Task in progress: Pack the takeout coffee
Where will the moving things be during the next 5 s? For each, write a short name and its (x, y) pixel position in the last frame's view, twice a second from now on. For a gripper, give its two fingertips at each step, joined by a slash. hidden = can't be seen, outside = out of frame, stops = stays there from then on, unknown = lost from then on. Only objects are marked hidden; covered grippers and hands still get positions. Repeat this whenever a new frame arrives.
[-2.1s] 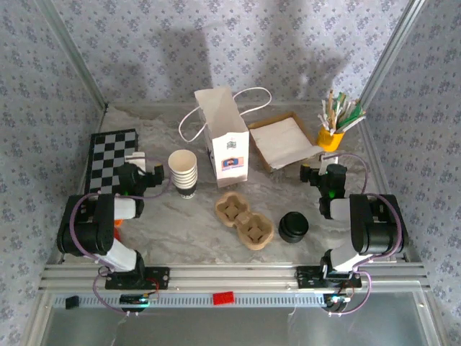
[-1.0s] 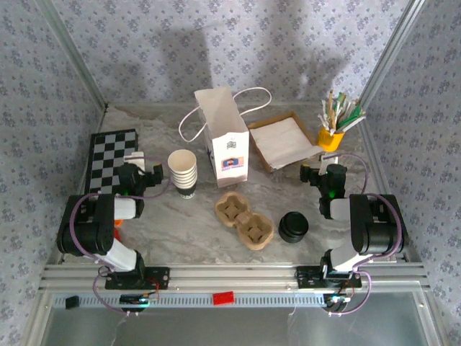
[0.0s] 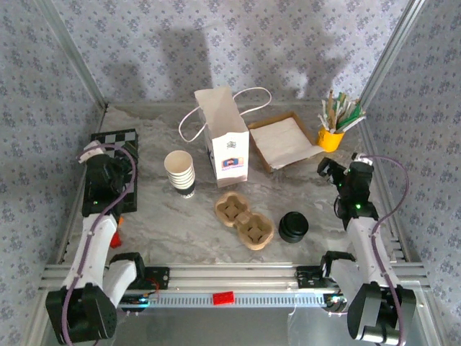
black paper cup: (180, 169) (180, 169) (180, 169) (180, 169) (180, 166) (178, 153) (176, 140) (172, 128) (163, 122) (168, 144) (222, 167)
stack of paper cups: (181, 176) (181, 176) (181, 176) (181, 176) (181, 174) (179, 164) (178, 154) (176, 146) stops
robot's left gripper: (103, 164)/(124, 147) (128, 168)/(147, 152) (154, 166)/(170, 160) (160, 164)/(169, 162) (166, 161)/(167, 161) (166, 151)/(166, 151) (159, 132)/(159, 132) (157, 125)/(158, 125) (145, 120)/(145, 120) (138, 143)/(138, 143) (206, 162)/(207, 162)
robot's right gripper: (327, 161)/(350, 174) (290, 175)/(315, 182) (258, 190)/(285, 190) (252, 191)/(279, 190) (252, 191)/(279, 190) (253, 190)/(280, 189) (255, 183)/(282, 184) (256, 180)/(283, 182) (265, 179)/(292, 181) (280, 185)/(308, 188) (305, 188)/(332, 199)

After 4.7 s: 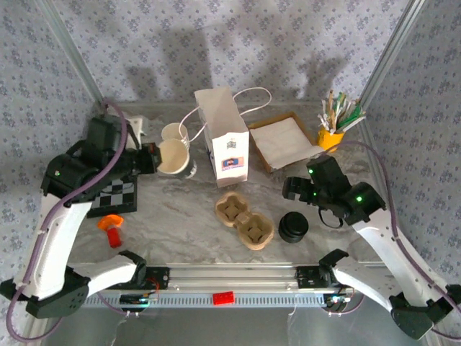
black paper cup: (176, 159) (254, 172) (285, 173) (289, 182) stops
black cup lid: (295, 224) (295, 224) (295, 224) (295, 224) (295, 224) (295, 224) (295, 224) (295, 224) (294, 224) (295, 219) (294, 198)
robot's left gripper: (157, 155)/(157, 155) (238, 163)/(238, 163) (277, 162)/(277, 162) (277, 172)/(277, 172) (275, 171)/(282, 173) (264, 179)/(272, 182) (253, 184)/(261, 187) (251, 181)/(260, 183) (249, 179)/(257, 181) (247, 179)/(256, 181) (245, 172)/(254, 173)
robot's right gripper: (289, 187)/(317, 193) (312, 189)/(337, 203) (320, 188)/(339, 207) (320, 187)/(339, 206) (316, 189)/(336, 206) (303, 202)/(329, 215) (288, 216)/(314, 222) (285, 216)/(307, 221) (285, 217)/(306, 222) (286, 214)/(305, 219) (288, 189)/(308, 193)

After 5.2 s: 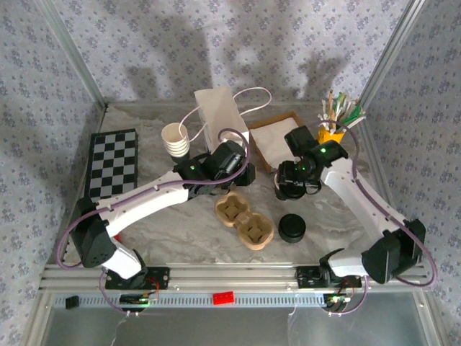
black cup lid: (292, 187) (290, 183) (287, 180) stops
robot's left gripper: (242, 171)/(251, 171) (239, 172)/(247, 171) (239, 171)/(247, 170) (240, 172)/(248, 171) (241, 174)/(250, 173) (267, 175)/(277, 175) (273, 174)/(282, 174) (275, 176)/(283, 176) (274, 175)/(282, 175) (274, 170)/(284, 171) (271, 174)/(280, 173)
robot's right gripper: (284, 179)/(304, 182) (280, 173)/(299, 174) (279, 172)/(299, 174) (278, 173)/(299, 174) (277, 173)/(301, 175) (293, 180)/(310, 187) (295, 179)/(306, 185) (294, 182)/(302, 186) (292, 182)/(301, 189) (297, 175)/(307, 182) (299, 176)/(305, 180)

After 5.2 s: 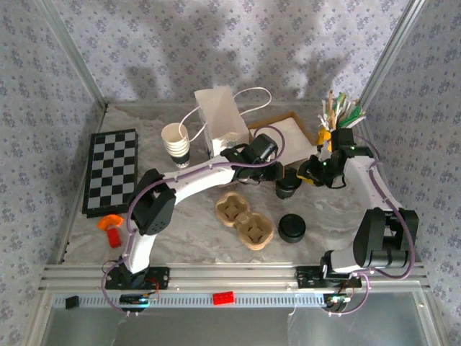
robot's right gripper: (299, 176)/(304, 179) (295, 177)/(298, 180) (287, 183)/(293, 188) (296, 170)/(305, 176) (293, 171)/(299, 175) (292, 174)/(295, 176) (289, 177)/(293, 181) (287, 183)/(295, 190) (293, 182)/(297, 185) stops

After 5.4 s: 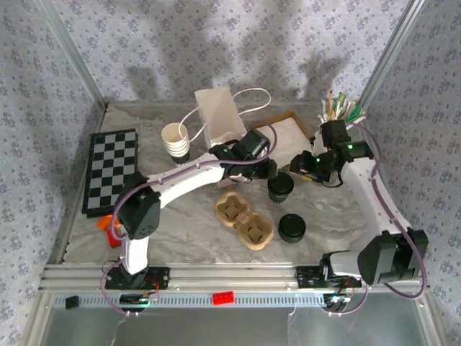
brown pulp cup carrier: (244, 220) (244, 220) (244, 220) (244, 220) (244, 220) (244, 219) (251, 217) (262, 214) (273, 211) (277, 210) (280, 206)
brown pulp cup carrier: (244, 221) (244, 221) (244, 221) (244, 221) (244, 221) (244, 221) (244, 221) (244, 221) (244, 221) (243, 221) (225, 215)
robot's left gripper: (265, 171)/(273, 171) (252, 175)/(260, 176) (230, 180)/(239, 182) (195, 200)/(204, 201) (187, 201)/(196, 201) (185, 200)/(195, 200) (186, 202)/(195, 201) (190, 204)/(199, 203) (206, 216)/(222, 214) (210, 214)/(227, 210) (187, 214)/(204, 208)
robot's right gripper: (292, 171)/(302, 175) (283, 181)/(299, 182) (262, 199)/(280, 193) (237, 220)/(253, 209) (238, 222)/(251, 213) (238, 221)/(248, 215) (238, 219)/(245, 214) (244, 213)/(251, 209) (266, 209)/(274, 208) (270, 209)/(279, 207) (272, 205)/(281, 204)

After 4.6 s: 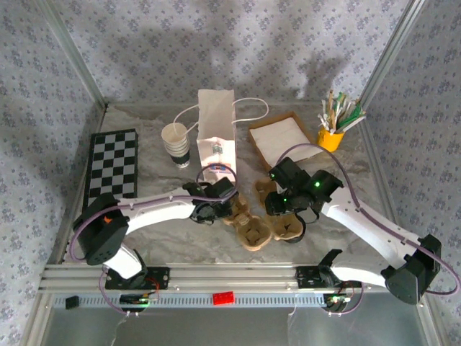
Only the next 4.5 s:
brown pulp cup carrier: (277, 210) (280, 205) (279, 203) (277, 203) (275, 203) (274, 203) (277, 201) (279, 199) (278, 197) (278, 195)
brown pulp cup carrier: (243, 221) (220, 213) (198, 213) (199, 213) (199, 213) (200, 213) (200, 214) (201, 212) (189, 205) (173, 203)
robot's left gripper: (207, 213)/(224, 209) (177, 215)/(194, 209) (148, 216)/(165, 206) (174, 211)/(188, 206) (206, 205)/(220, 202) (209, 198)/(223, 195) (206, 212)/(219, 209) (217, 209)/(229, 206) (202, 202)/(214, 199) (160, 213)/(173, 208)
robot's right gripper: (270, 208)/(279, 207) (273, 204)/(282, 203) (271, 202)/(280, 202) (272, 202)/(281, 201) (269, 201)/(278, 200) (265, 202)/(273, 201) (269, 200)/(277, 200) (272, 198)/(280, 198) (271, 196)/(279, 196) (271, 194)/(279, 194)

